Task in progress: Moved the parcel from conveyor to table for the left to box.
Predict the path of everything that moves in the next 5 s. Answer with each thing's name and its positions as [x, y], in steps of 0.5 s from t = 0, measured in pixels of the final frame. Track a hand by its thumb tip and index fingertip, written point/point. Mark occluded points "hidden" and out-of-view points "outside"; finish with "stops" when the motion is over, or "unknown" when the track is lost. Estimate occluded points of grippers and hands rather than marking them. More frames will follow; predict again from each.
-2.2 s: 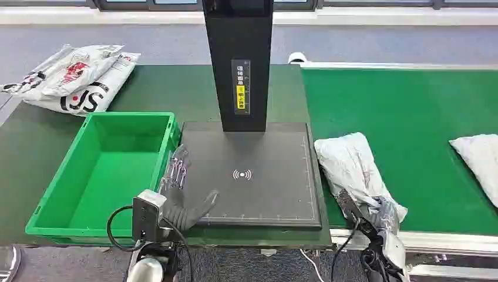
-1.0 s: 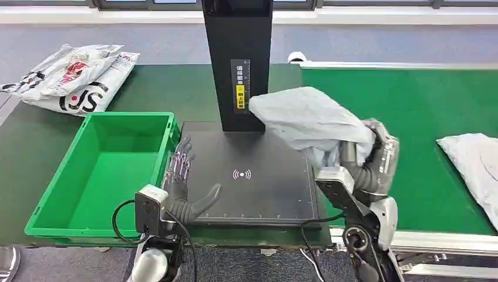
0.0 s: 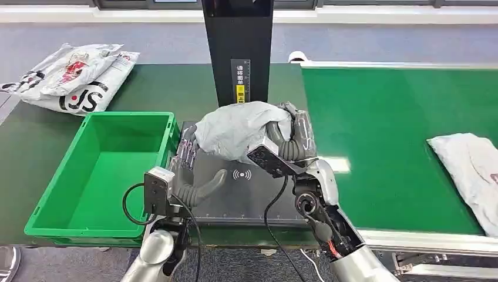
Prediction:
crumpled white mailer parcel: [244, 132] [237, 143] [239, 157] [245, 173] [246, 173] [246, 173] [250, 174] [253, 177] [248, 166] [243, 151] [220, 93]
white mailer parcel with small red logo: [475, 181] [470, 182] [466, 182] [461, 182] [457, 182] [453, 182] [448, 182] [443, 182] [438, 182] [433, 182] [428, 182]
left robot hand: [225, 171]/[195, 125] [223, 170]/[192, 127] [221, 175]/[191, 132] [218, 182]/[187, 136] [219, 180]/[192, 133] [235, 166]/[228, 124] [258, 170]/[254, 133] [278, 183]/[280, 161] [266, 168]/[266, 150] [247, 146]/[243, 129] [212, 84]/[204, 67]
right robot hand: [272, 124]/[281, 106] [260, 131]/[273, 108] [264, 145]/[284, 100] [287, 156]/[326, 99] [330, 153]/[392, 100] [361, 154]/[429, 104] [359, 151]/[425, 103] [356, 147]/[421, 101] [360, 147]/[426, 105] [366, 150]/[433, 111] [372, 155]/[440, 119]

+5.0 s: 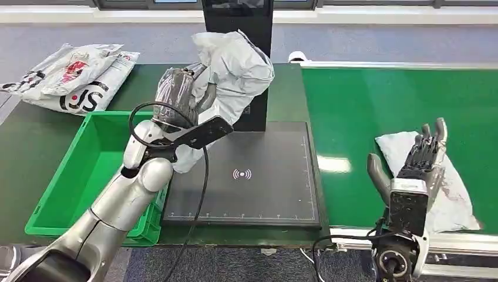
crumpled white mailer parcel: [220, 93] [158, 115] [96, 137] [46, 155] [45, 160] [50, 167] [76, 173] [89, 173] stops
white mailer parcel with small red logo: [428, 182] [420, 182] [412, 181] [404, 181] [399, 181] [394, 181] [389, 181] [384, 181] [379, 181] [374, 181] [366, 180]
white mailer parcel with large red print: hidden hidden hidden hidden hidden [495, 151] [495, 155] [494, 159] [493, 164] [492, 167] [491, 171]
left robot hand: [212, 84]/[204, 67] [149, 106]/[137, 91] [86, 128]/[69, 115] [35, 146]/[15, 135] [31, 148]/[11, 138] [34, 152]/[9, 135] [64, 153]/[23, 117] [105, 140]/[64, 100] [162, 138]/[124, 86] [200, 150]/[171, 97] [211, 156]/[184, 108]
right robot hand: [372, 155]/[440, 119] [375, 160]/[444, 124] [379, 165]/[448, 130] [381, 169]/[451, 134] [382, 169]/[451, 134] [381, 168]/[451, 133] [379, 164]/[448, 127] [379, 162]/[446, 124] [376, 159]/[440, 125] [372, 162]/[437, 137] [378, 183]/[443, 163]

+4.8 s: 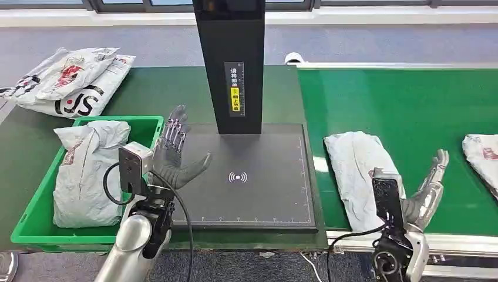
white mailer parcel with small red logo: [370, 181] [360, 180] [356, 180] [352, 181] [349, 179] [359, 150] [319, 108] [285, 109] [268, 134] [255, 163] [250, 162]
white mailer parcel with large red print: [492, 170] [491, 174] [488, 177] [486, 180] [482, 182] [477, 184] [473, 184] [469, 185] [465, 185] [461, 185] [456, 185]
left robot hand: [209, 156]/[183, 107] [213, 156]/[187, 109] [213, 159]/[187, 111] [213, 161]/[187, 112] [213, 161]/[186, 112] [212, 162]/[185, 113] [212, 155]/[183, 104] [211, 146]/[182, 95] [211, 143]/[182, 92] stops
right robot hand: [375, 169]/[444, 151] [382, 205]/[441, 180] [371, 209]/[411, 193] [363, 212]/[386, 204] [363, 211]/[378, 205] [373, 172]/[391, 165] [341, 141]/[360, 128] [291, 142]/[303, 128] [263, 165]/[271, 150] [242, 191]/[247, 176] [238, 189]/[254, 148]

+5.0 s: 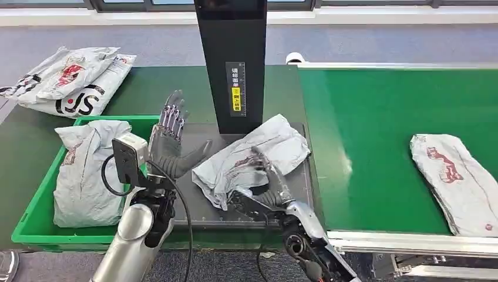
white mailer parcel with small red logo: [250, 162] [250, 163] [250, 163] [250, 163] [250, 163] [245, 161] [237, 158] [193, 112] [76, 85] [18, 130] [49, 161]
white mailer parcel with large red print: [456, 185] [451, 185] [447, 185] [442, 185] [438, 185] [432, 185] [427, 185] [421, 185] [415, 184] [409, 184] [403, 184]
left robot hand: [210, 142]/[180, 91] [208, 149]/[172, 98] [224, 162]/[198, 110] [261, 168]/[256, 136] [270, 175]/[268, 151] [264, 172]/[261, 152] [253, 162]/[249, 143] [198, 102]/[188, 85] [72, 96]/[60, 84] [12, 142]/[7, 131] [52, 154]/[44, 142]
right robot hand: [238, 189]/[254, 148] [306, 155]/[363, 107] [342, 157]/[418, 111] [342, 150]/[418, 103] [341, 146]/[417, 99] [342, 145]/[420, 99] [345, 146]/[425, 100] [353, 153]/[432, 114] [356, 170]/[427, 136] [360, 177]/[432, 143] [359, 176]/[431, 140]

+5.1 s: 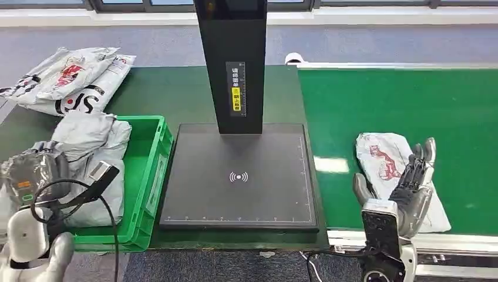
white mailer parcel with small red logo: [58, 166] [88, 162] [92, 164] [106, 166] [113, 173] stops
white mailer parcel with large red print: [402, 184] [396, 184] [391, 184] [386, 184] [380, 184] [374, 184] [367, 184] [360, 185] [352, 186] [348, 186] [345, 185]
left robot hand: [65, 154]/[54, 143] [125, 158]/[115, 140] [140, 165]/[121, 129] [167, 152]/[143, 119] [210, 159]/[181, 108] [223, 167]/[196, 114] [221, 173]/[195, 120] [220, 177]/[193, 124] [218, 181]/[190, 126] stops
right robot hand: [358, 175]/[430, 139] [357, 167]/[428, 130] [358, 164]/[431, 128] [358, 164]/[431, 131] [354, 180]/[415, 156] [355, 202]/[406, 186] [362, 218]/[405, 206] [368, 226]/[396, 213] [371, 223]/[382, 215] [385, 192]/[390, 185] [388, 163]/[399, 150]

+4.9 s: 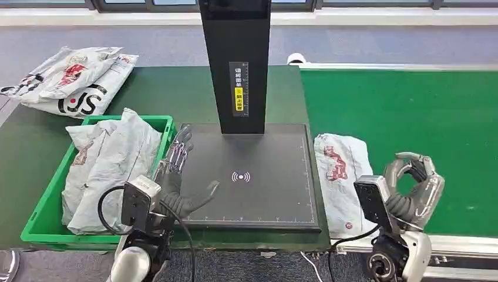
white mailer parcel with large red print: [345, 185] [345, 185] [345, 185] [344, 185] [343, 185] [341, 185] [344, 185] [339, 129] [358, 115] [307, 123] [273, 170]
left robot hand: [217, 183]/[189, 127] [221, 174]/[195, 118] [220, 171]/[194, 118] [220, 171]/[193, 117] [219, 171]/[192, 116] [218, 171]/[190, 116] [216, 174]/[188, 118] [215, 175]/[186, 119] [216, 172]/[187, 118] [215, 163]/[184, 108] [212, 156]/[181, 98]
right robot hand: [399, 162]/[401, 155] [343, 165]/[391, 129] [334, 191]/[377, 162] [337, 200]/[370, 176] [340, 208]/[363, 190] [343, 208]/[352, 200] [348, 206]/[355, 199] [402, 160]/[405, 154] [428, 164]/[436, 155] [344, 137]/[346, 129] [288, 160]/[287, 152]

